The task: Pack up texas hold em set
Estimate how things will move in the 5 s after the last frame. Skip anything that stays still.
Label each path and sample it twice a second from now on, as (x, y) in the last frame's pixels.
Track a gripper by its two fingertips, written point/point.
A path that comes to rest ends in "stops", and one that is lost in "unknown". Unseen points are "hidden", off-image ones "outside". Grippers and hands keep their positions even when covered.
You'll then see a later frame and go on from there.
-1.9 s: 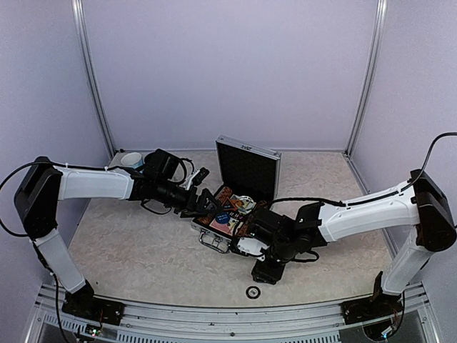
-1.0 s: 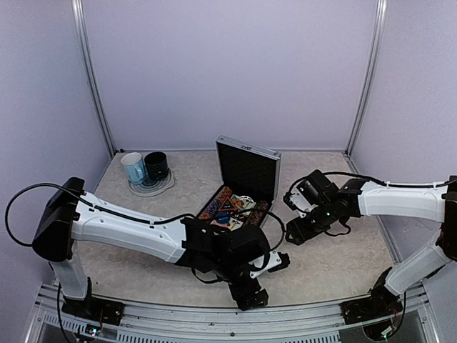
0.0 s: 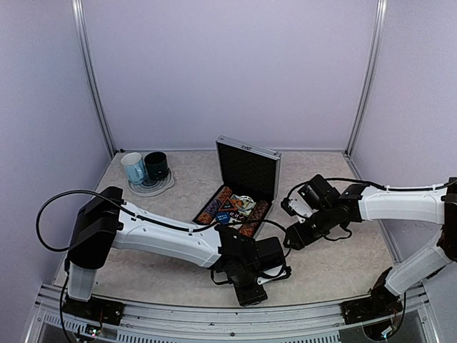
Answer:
robot's left gripper: (251, 284)/(257, 303) (250, 284)/(256, 302) (250, 285)/(255, 302) (250, 287)/(255, 302) (251, 287)/(255, 299) (249, 280)/(254, 292) (247, 266)/(253, 278) (248, 255)/(255, 266) stops
robot's right gripper: (285, 245)/(296, 239) (284, 245)/(295, 239) (284, 247)/(296, 241) (284, 247)/(295, 241) (284, 247)/(295, 241) (284, 247)/(295, 241) (280, 245)/(291, 241) (273, 248)/(283, 246) (265, 246)/(272, 247) (258, 250)/(263, 252) (253, 254)/(257, 256)

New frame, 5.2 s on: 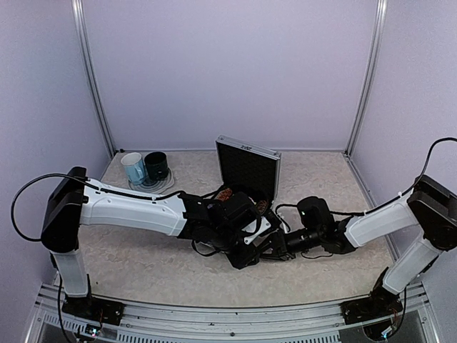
robot's left gripper: (249, 252)/(257, 263) (248, 251)/(257, 262) (240, 254)/(252, 270) (249, 257)/(261, 274) (251, 261)/(261, 276) (251, 261)/(260, 276) (252, 263)/(260, 278) (254, 265)/(260, 278) (254, 265)/(260, 276) (251, 262)/(257, 272) (253, 257)/(262, 274)
robot's right gripper: (253, 254)/(256, 256) (253, 256)/(255, 257) (261, 254)/(266, 254) (283, 236)/(292, 236) (291, 234)/(302, 234) (290, 235)/(301, 235) (290, 237)/(302, 236) stops

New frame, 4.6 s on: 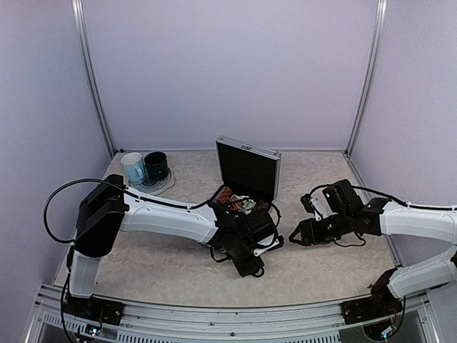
robot's left gripper: (250, 262)/(256, 273) (256, 255)/(265, 273) (252, 263)/(260, 281) (253, 266)/(259, 280) (255, 268)/(259, 278) (255, 265)/(260, 275) (254, 261)/(263, 279) (257, 265)/(265, 284) (258, 268)/(263, 281) (258, 267)/(263, 280) (258, 264)/(263, 276)
robot's right gripper: (290, 239)/(302, 238) (290, 240)/(302, 239) (296, 238)/(308, 238) (296, 238)/(308, 238) (296, 241)/(308, 240) (294, 247)/(305, 247) (292, 248)/(303, 249) (295, 248)/(306, 248) (295, 248)/(307, 248) (295, 248)/(307, 248) (292, 247)/(303, 248)

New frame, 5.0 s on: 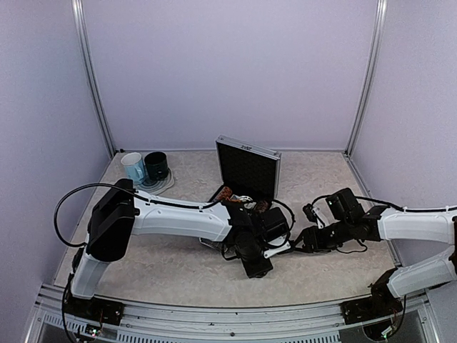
robot's left gripper: (258, 264)/(263, 276) (257, 262)/(265, 278) (257, 268)/(262, 279) (257, 267)/(261, 277) (257, 263)/(264, 280) (257, 267)/(265, 284) (257, 270)/(264, 288) (258, 271)/(263, 286) (259, 273)/(263, 284) (258, 267)/(263, 278) (256, 263)/(264, 279)
robot's right gripper: (292, 247)/(303, 248) (290, 249)/(301, 250) (290, 249)/(301, 250) (290, 249)/(301, 250) (290, 249)/(301, 250) (290, 249)/(301, 250) (290, 251)/(301, 251) (290, 251)/(301, 251) (291, 251)/(301, 252) (289, 255)/(299, 255) (282, 260)/(291, 261)

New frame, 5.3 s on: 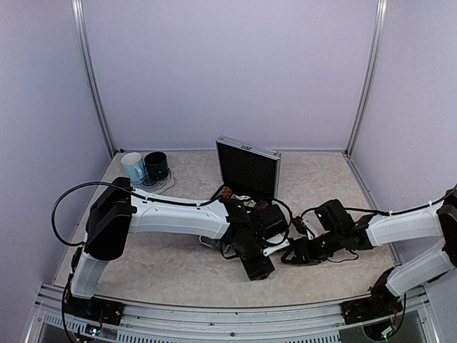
robot's left gripper: (257, 262)/(265, 279) (256, 264)/(263, 281) (257, 266)/(262, 277) (257, 266)/(262, 276) (256, 264)/(262, 275) (256, 260)/(262, 272) (261, 256)/(267, 268) (260, 253)/(266, 265) (261, 249)/(268, 260) (262, 249)/(269, 260) (258, 249)/(268, 265)
robot's right gripper: (282, 260)/(292, 261) (285, 260)/(296, 261) (287, 261)/(297, 261) (285, 260)/(296, 261) (283, 260)/(293, 260) (277, 258)/(286, 260) (272, 259)/(280, 261) (273, 255)/(280, 258) (272, 248)/(278, 252) stops

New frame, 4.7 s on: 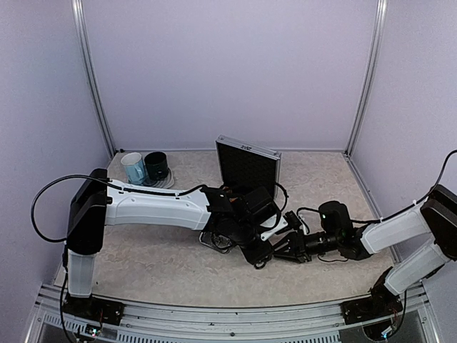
black poker chip: (260, 264) (259, 267) hidden hidden hidden hidden (259, 269) hidden hidden hidden (264, 272)
robot's left gripper: (262, 249)/(269, 260) (257, 250)/(267, 266) (254, 257)/(264, 272) (256, 259)/(264, 273) (256, 260)/(263, 273) (258, 262)/(263, 273) (257, 258)/(263, 268) (257, 255)/(267, 273) (255, 262)/(264, 280) (258, 266)/(263, 278) (259, 265)/(264, 274)
robot's right gripper: (270, 251)/(274, 254) (279, 247)/(284, 251) (289, 247)/(295, 250) (289, 247)/(295, 250) (291, 247)/(298, 250) stops

